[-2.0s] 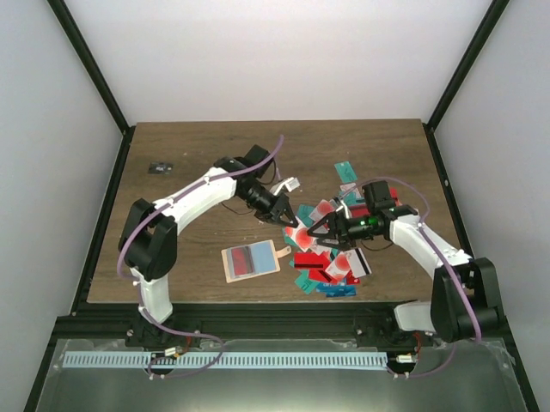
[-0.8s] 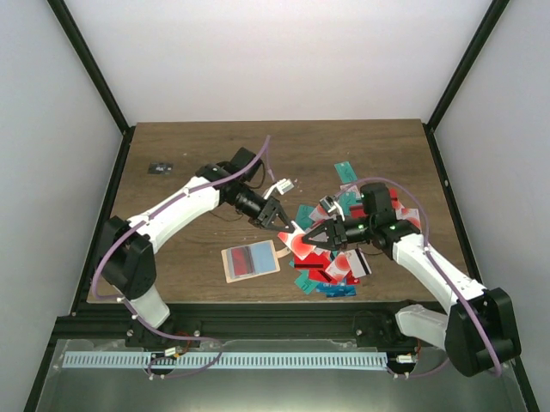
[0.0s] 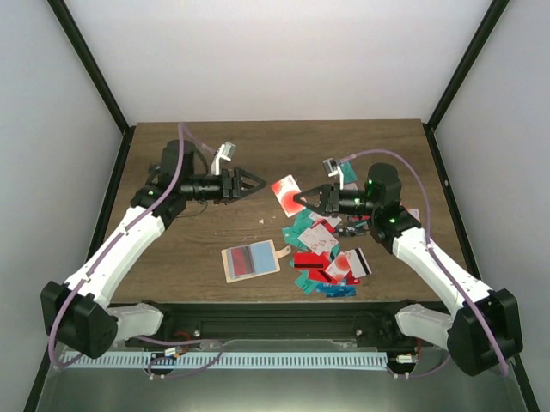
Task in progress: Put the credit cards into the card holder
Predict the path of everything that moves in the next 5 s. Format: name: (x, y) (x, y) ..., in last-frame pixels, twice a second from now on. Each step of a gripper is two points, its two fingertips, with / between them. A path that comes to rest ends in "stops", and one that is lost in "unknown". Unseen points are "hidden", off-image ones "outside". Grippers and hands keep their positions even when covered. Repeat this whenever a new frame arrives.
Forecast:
white card with red circle: (288, 196) (278, 171) (270, 185) (262, 199) (250, 240) (247, 257) (245, 265) (246, 266) (247, 266) (249, 264) (251, 260)
robot's left gripper: (255, 189)/(265, 184) (263, 177)/(265, 172) (266, 171)/(266, 170) (262, 189)/(262, 189) (246, 243)/(247, 243) (244, 259)/(244, 259) (244, 263)/(244, 263) (244, 263)/(245, 263) (245, 263)/(245, 263) (246, 261)/(247, 261) (249, 257)/(250, 256)
robot's right gripper: (294, 199)/(294, 199) (284, 174)/(284, 174) (277, 174)/(277, 174) (274, 179)/(277, 184) (279, 203)/(287, 207) (273, 232)/(281, 234) (272, 246)/(278, 247) (273, 252)/(278, 253) (275, 257)/(279, 258) stops

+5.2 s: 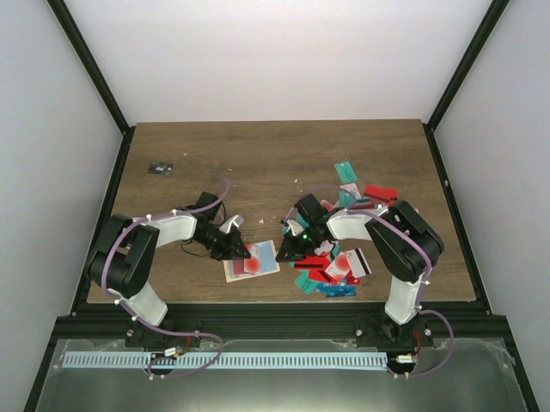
white card with red circle: (253, 259) (253, 257) (253, 256) (251, 254) (258, 254) (263, 253) (265, 253) (267, 253) (263, 252) stops
robot's left gripper: (249, 256)/(250, 256) (251, 253)/(251, 252) (251, 254)/(251, 253) (248, 250)/(248, 250) (256, 252)/(256, 252) (260, 250)/(260, 250) (261, 250)/(261, 249) (264, 250)/(264, 250) (255, 253)/(265, 252) (235, 249)/(260, 245) (214, 263)/(240, 253)
robot's right gripper: (277, 261)/(278, 261) (277, 261)/(278, 261) (278, 261)/(278, 262) (278, 266)/(279, 266) (278, 267)/(279, 267) (279, 267)/(279, 267) (279, 264)/(279, 264) (279, 263)/(279, 263) (279, 258)/(279, 258) (279, 253)/(279, 253) (268, 247)/(270, 247)

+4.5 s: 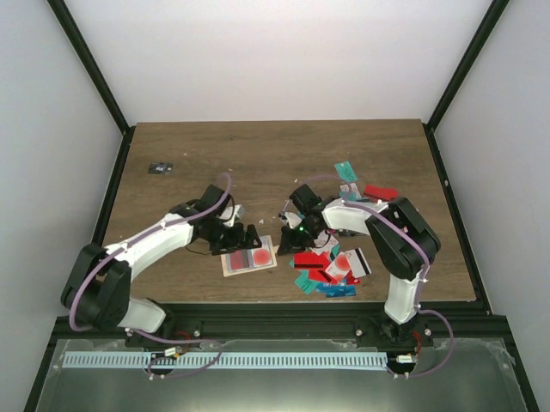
beige card holder: (248, 256) (248, 256) (249, 256) (250, 255) (252, 254) (256, 253) (261, 252) stops
robot's left gripper: (236, 250)/(261, 245) (214, 263)/(240, 253) (222, 258)/(246, 248) (223, 257)/(245, 247) (227, 252)/(248, 242) (235, 246)/(253, 236) (248, 241)/(266, 232) (259, 239)/(276, 231) (267, 242)/(274, 238) (264, 235)/(270, 233) (246, 248)/(256, 247)
robot's right gripper: (279, 253)/(279, 253) (268, 248)/(270, 248) (269, 248)/(270, 248) (269, 249)/(270, 249) (270, 249)/(270, 249) (270, 249)/(270, 249) (270, 248)/(270, 248) (277, 237)/(278, 238) (280, 240)/(283, 241) (271, 243)/(274, 243) (281, 240)/(290, 240)

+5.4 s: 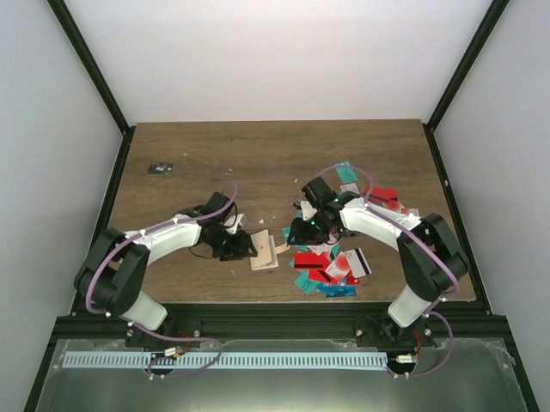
robot's left gripper: (244, 257)/(256, 255) (248, 258)/(260, 255) (250, 257)/(262, 255) (251, 256)/(262, 255) (252, 257)/(262, 255) (254, 256)/(263, 255) stops
robot's right gripper: (289, 242)/(298, 242) (288, 242)/(294, 242) (289, 244)/(292, 244) (289, 245)/(289, 245) (278, 241)/(278, 241) (274, 248)/(274, 248) (271, 249)/(271, 249) stops

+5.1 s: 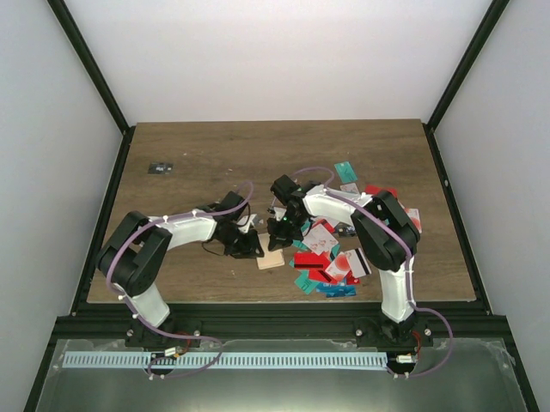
robot's left gripper: (258, 256)/(263, 256) (259, 256)/(264, 255) (259, 256)/(264, 255) (259, 256)/(264, 255) (259, 256)/(264, 255) (259, 256)/(264, 255) (259, 256)/(264, 255) (259, 256)/(264, 255) (255, 259)/(263, 258) (245, 244)/(256, 244) (225, 196)/(255, 198)
robot's right gripper: (270, 249)/(270, 249) (271, 246)/(271, 246) (273, 246)/(273, 246) (272, 246)/(272, 246) (272, 248)/(272, 248) (272, 248)/(272, 248) (273, 250)/(273, 250) (272, 251)/(272, 251) (261, 249)/(268, 249) (255, 234)/(274, 236) (279, 190)/(305, 194)

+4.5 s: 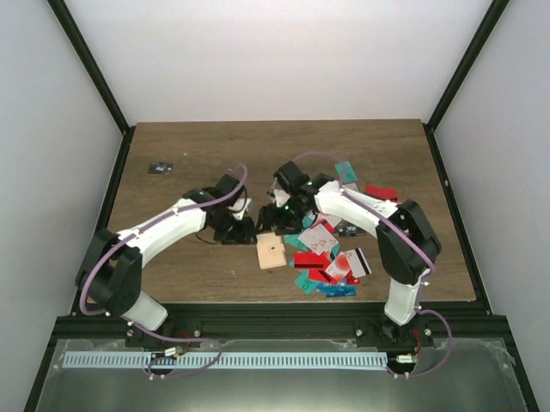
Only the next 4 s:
robot's left gripper: (244, 242)/(256, 242) (224, 194)/(254, 196) (179, 188)/(213, 192) (159, 192)/(190, 190) stops
robot's right gripper: (256, 232)/(275, 234) (281, 188)/(308, 192) (330, 161)/(364, 163) (354, 205)/(387, 205) (359, 201)/(391, 201) (359, 193)/(389, 190) stops

